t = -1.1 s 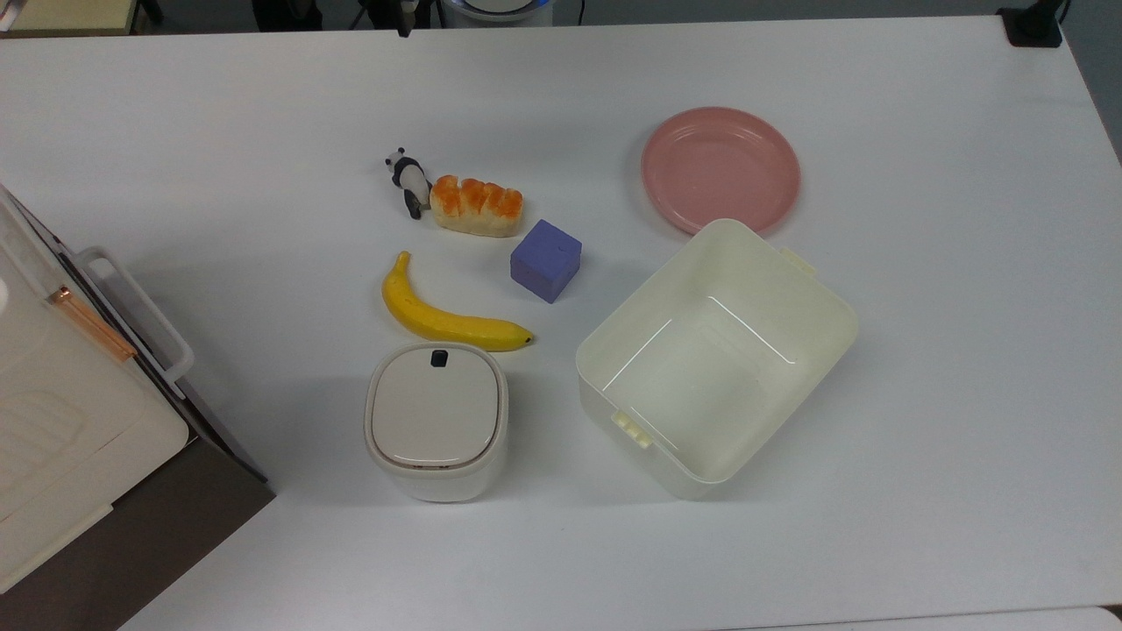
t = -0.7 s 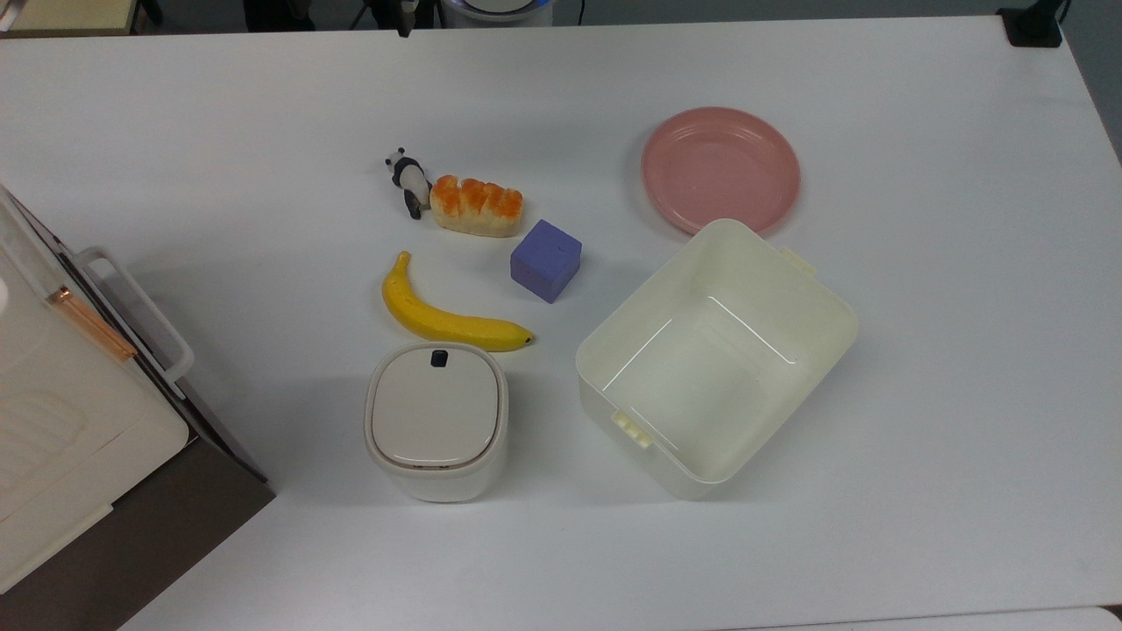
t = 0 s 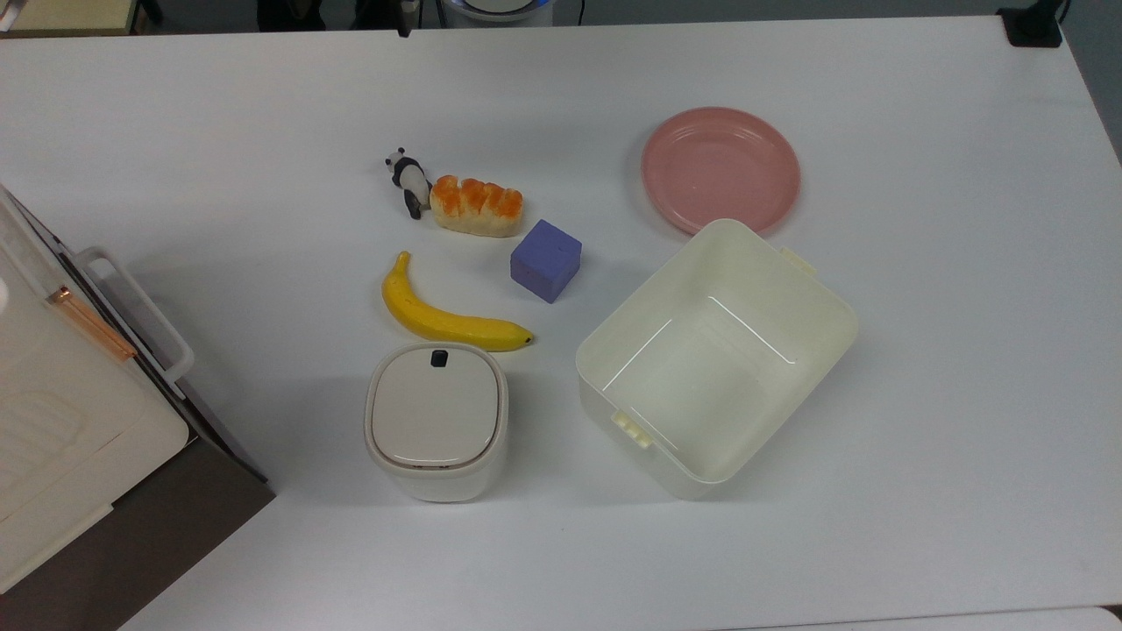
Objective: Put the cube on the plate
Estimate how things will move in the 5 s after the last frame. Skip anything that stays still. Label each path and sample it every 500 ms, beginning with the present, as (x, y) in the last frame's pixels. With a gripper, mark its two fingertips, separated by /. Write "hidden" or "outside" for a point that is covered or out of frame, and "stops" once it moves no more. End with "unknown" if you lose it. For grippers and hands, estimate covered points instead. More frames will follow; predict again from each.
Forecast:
purple cube: (545, 261) (545, 261) (545, 261) (545, 261) (544, 261) (539, 259) (531, 258) (530, 258) (614, 214) (682, 170) (718, 141)
gripper: (309, 13)/(403, 32) (302, 23)/(398, 48) (380, 90)/(472, 110) (491, 178)/(569, 201) (508, 210)/(579, 241) (506, 223)/(570, 259) (511, 233)/(561, 262) (516, 239)/(555, 261) (589, 199)/(632, 214) (675, 140)/(717, 150) (685, 116)/(735, 130)

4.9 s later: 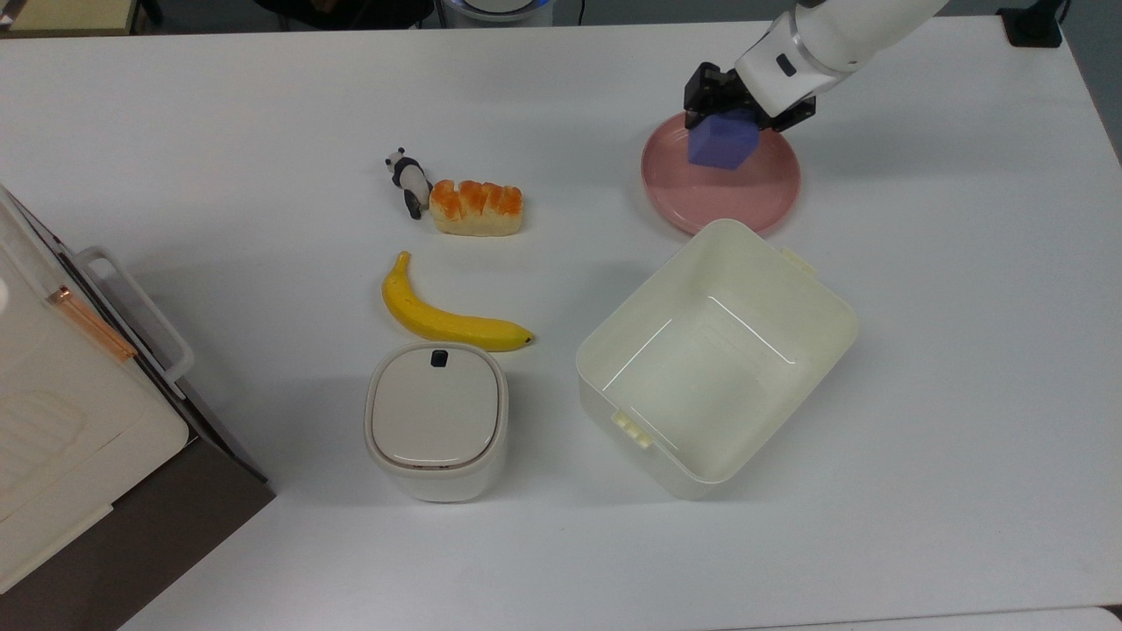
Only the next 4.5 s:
purple cube: (724, 138) (687, 153) stops
gripper: (691, 120)/(736, 131) (677, 111)/(739, 130) (618, 73)/(689, 98) outside outside outside outside outside/(357, 9) (347, 36)/(440, 50) (422, 46)/(520, 50)

